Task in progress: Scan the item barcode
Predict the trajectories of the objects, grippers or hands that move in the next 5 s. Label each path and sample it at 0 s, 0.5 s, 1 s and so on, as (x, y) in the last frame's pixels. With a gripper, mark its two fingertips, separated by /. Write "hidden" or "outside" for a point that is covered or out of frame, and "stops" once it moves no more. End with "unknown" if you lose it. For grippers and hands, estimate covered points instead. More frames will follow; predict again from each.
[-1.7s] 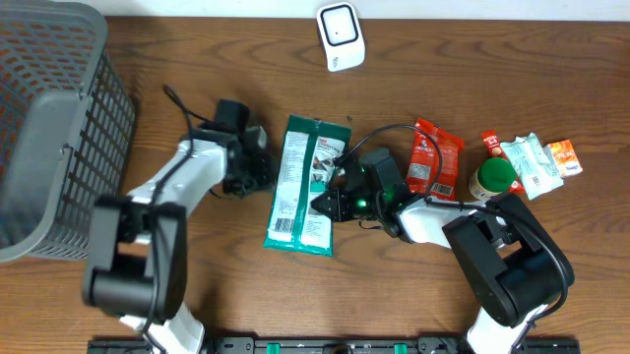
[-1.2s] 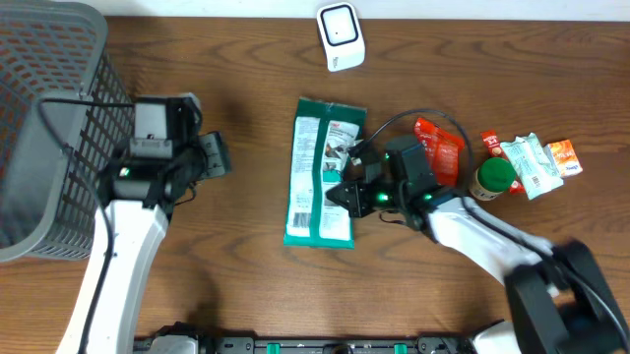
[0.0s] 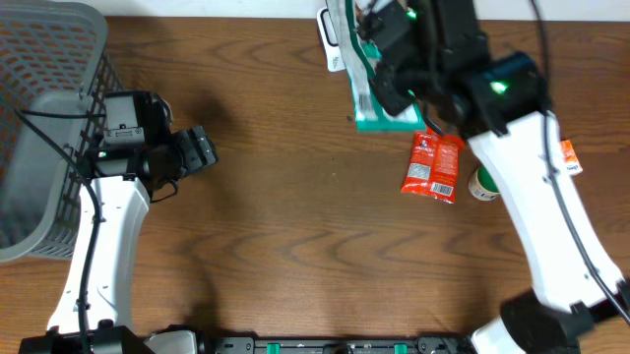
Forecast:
green and white flat pouch: (379, 41) (355, 33) (331, 25) (307, 17) (300, 26) (298, 23) (298, 21) (304, 15) (333, 15) (363, 61) (350, 130)
robot's right gripper: (379, 65)/(379, 65) (339, 18)/(339, 18) outside (322, 26)/(322, 26) (312, 45)/(312, 45) (319, 46)/(319, 46) (317, 49)/(317, 49) (316, 47)/(316, 47) (323, 13)/(323, 13) (361, 90)/(361, 90) (347, 159)/(347, 159)

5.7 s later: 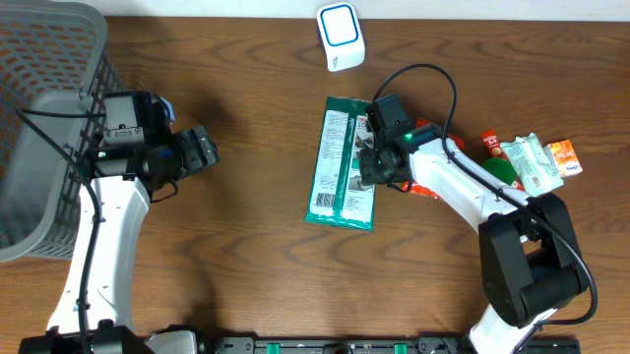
robot's right gripper: (365, 172)/(384, 171) (397, 183)/(407, 182) (378, 178)/(388, 178) (369, 166)/(380, 166) (326, 184)/(334, 183) (337, 182)/(350, 180) (339, 170)/(383, 158) (346, 168)/(389, 153) (346, 168)/(389, 153) (346, 168)/(389, 153) (359, 153)/(407, 136)

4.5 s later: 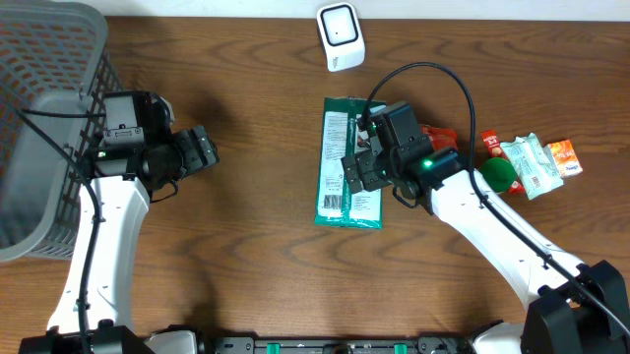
robot's left gripper: (173, 159)/(213, 143) (173, 159)/(213, 143) (173, 159)/(213, 143) (173, 159)/(213, 143) (173, 159)/(213, 143) (173, 159)/(213, 143) (173, 159)/(213, 143) (173, 159)/(213, 143) (173, 159)/(213, 143) (155, 145)/(202, 131) (131, 210)/(192, 205)
robot's right gripper: (346, 168)/(389, 153) (359, 153)/(407, 136) (455, 132)/(523, 117) (494, 211)/(565, 207) (496, 193)/(570, 188) (463, 192)/(524, 185) (444, 205)/(498, 198) stops

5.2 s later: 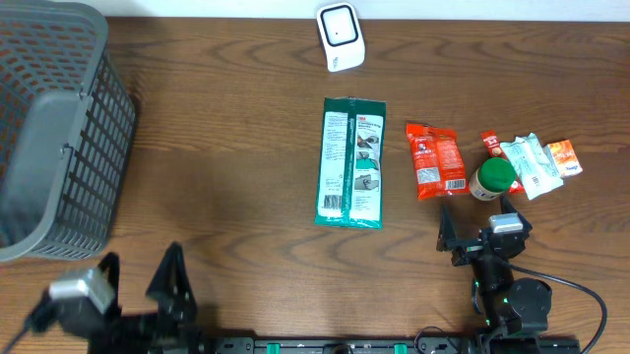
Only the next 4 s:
robot's left gripper: (126, 251)/(190, 247) (134, 274)/(195, 271) (112, 204)/(182, 211) (128, 194)/(191, 201) (159, 196)/(208, 197) (164, 203)/(213, 205) (170, 201)/(220, 207) stops

